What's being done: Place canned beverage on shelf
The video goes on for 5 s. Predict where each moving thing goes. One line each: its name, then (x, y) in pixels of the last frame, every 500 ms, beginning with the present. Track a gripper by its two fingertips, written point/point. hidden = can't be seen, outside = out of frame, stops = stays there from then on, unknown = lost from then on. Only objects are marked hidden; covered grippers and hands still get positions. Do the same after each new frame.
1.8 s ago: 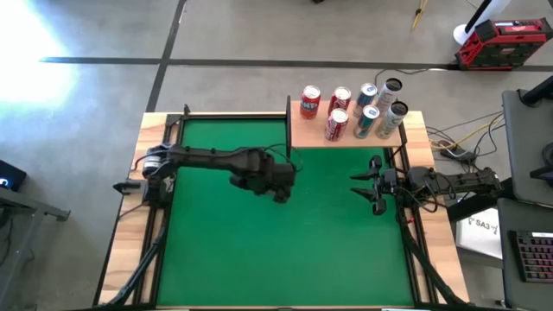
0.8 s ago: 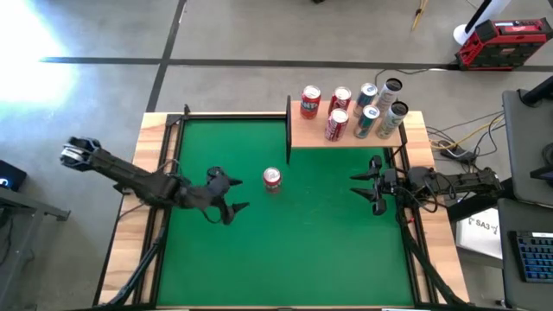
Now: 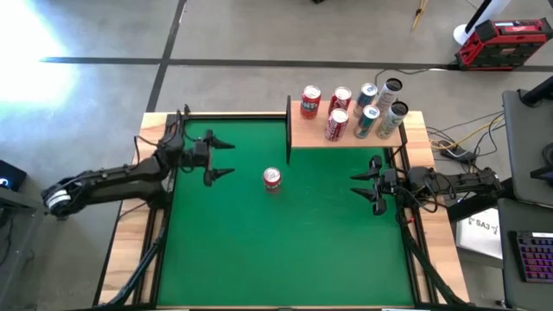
robot's left gripper: (237, 148)/(237, 169) (237, 132)/(243, 149) (233, 118)/(241, 136) (206, 128)/(213, 148) (206, 139)/(212, 158) (208, 140)/(214, 159) stops
robot's right gripper: (350, 190)/(349, 180) (350, 190)/(349, 180) (350, 190)/(349, 180) (350, 190)/(349, 180) (350, 190)/(349, 180) (350, 190)/(349, 180) (356, 163)/(358, 156) (350, 157)/(354, 152) (323, 161)/(330, 157) (323, 170)/(331, 170) (331, 169)/(341, 170)

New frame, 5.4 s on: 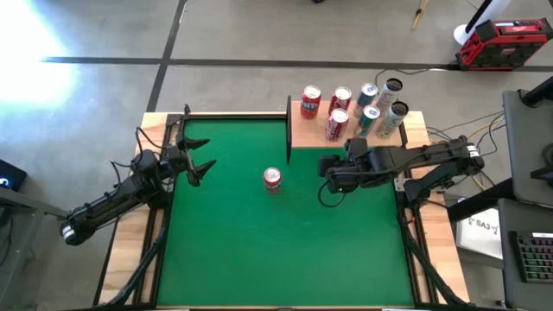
robot's right gripper: (330, 162)/(342, 162) (330, 143)/(347, 146) (327, 132)/(349, 135) (325, 125)/(347, 129) (327, 123)/(345, 129) (330, 124)/(343, 127) (327, 127)/(344, 130) (326, 121)/(348, 127) (324, 118)/(346, 124) (329, 118)/(346, 124) (326, 123)/(343, 126)

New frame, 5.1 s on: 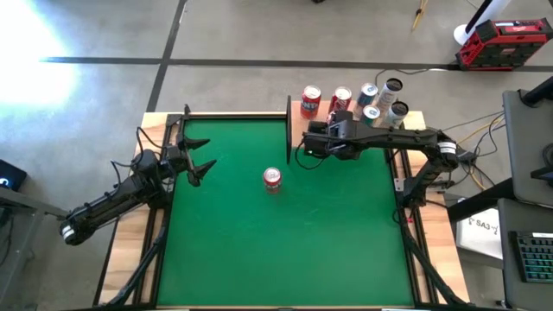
robot's right gripper: (326, 125)/(343, 128) (328, 125)/(345, 126) (329, 123)/(346, 126) (328, 127)/(350, 130) (319, 165)/(341, 165) (284, 180)/(304, 173) (261, 183)/(279, 172) (261, 182)/(280, 172) (261, 177)/(281, 170) (264, 176)/(279, 174) (283, 173)/(299, 173)

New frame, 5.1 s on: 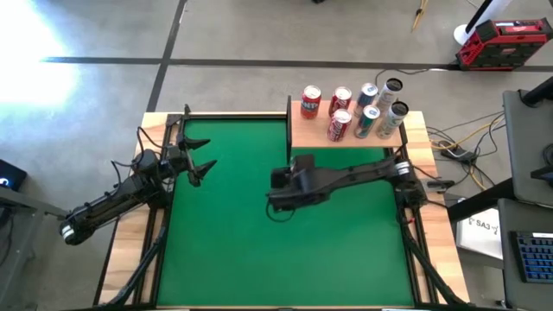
robot's right gripper: (288, 168)/(305, 169) (300, 135)/(318, 136) (302, 123)/(319, 125) (302, 118)/(320, 121) (302, 117)/(320, 120) (299, 121)/(321, 124) (299, 146)/(321, 147) (303, 189)/(325, 183) (323, 186)/(338, 179) (320, 187)/(328, 172) (325, 185)/(332, 167)

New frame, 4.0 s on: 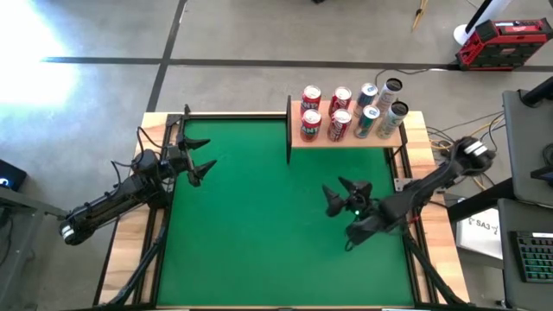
robot's right gripper: (323, 186)/(338, 179) (320, 187)/(328, 172) (325, 185)/(332, 167) (343, 173)/(350, 160) (348, 175)/(352, 159) stops

